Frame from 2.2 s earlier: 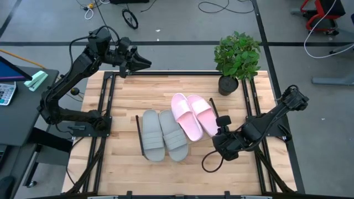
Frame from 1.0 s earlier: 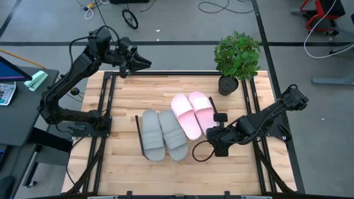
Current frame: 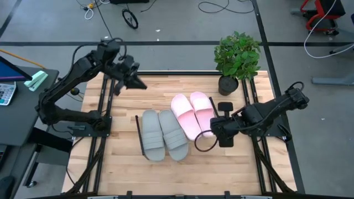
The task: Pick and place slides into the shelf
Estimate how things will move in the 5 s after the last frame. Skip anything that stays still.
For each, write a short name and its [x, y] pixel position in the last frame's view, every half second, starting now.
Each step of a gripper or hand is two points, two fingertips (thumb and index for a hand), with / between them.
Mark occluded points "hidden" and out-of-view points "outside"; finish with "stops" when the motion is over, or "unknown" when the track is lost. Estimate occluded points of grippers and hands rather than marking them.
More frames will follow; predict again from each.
robot's left gripper: [146, 88]/[146, 88] [126, 87]/[126, 87] [125, 90]/[125, 90] [130, 93]/[130, 93] [131, 99]/[131, 99] [124, 103]/[124, 103] [132, 112]/[132, 112] [135, 114]/[135, 114] [137, 117]/[137, 117] stops
robot's right gripper: [215, 125]/[215, 125] [215, 109]/[215, 109] [216, 102]/[216, 102] [210, 105]/[210, 105] [210, 105]/[210, 105] [210, 104]/[210, 104] [210, 103]/[210, 103] [210, 103]/[210, 103] [211, 104]/[211, 104] [212, 104]/[212, 104] [211, 109]/[211, 109]

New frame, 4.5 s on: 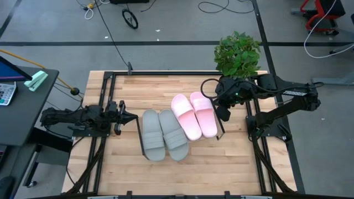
robot's right gripper: [212, 104]/[212, 104] [211, 109]/[211, 109] [219, 113]/[219, 113] [214, 115]/[214, 115] [220, 107]/[220, 107] [224, 104]/[224, 104] [222, 105]/[222, 105] [221, 109]/[221, 109] [220, 114]/[220, 114] stops

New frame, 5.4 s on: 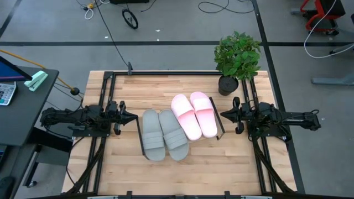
human hand: outside outside outside outside outside [0, 187]/[9, 181] [0, 191]/[2, 185] [0, 187]/[5, 182] stops

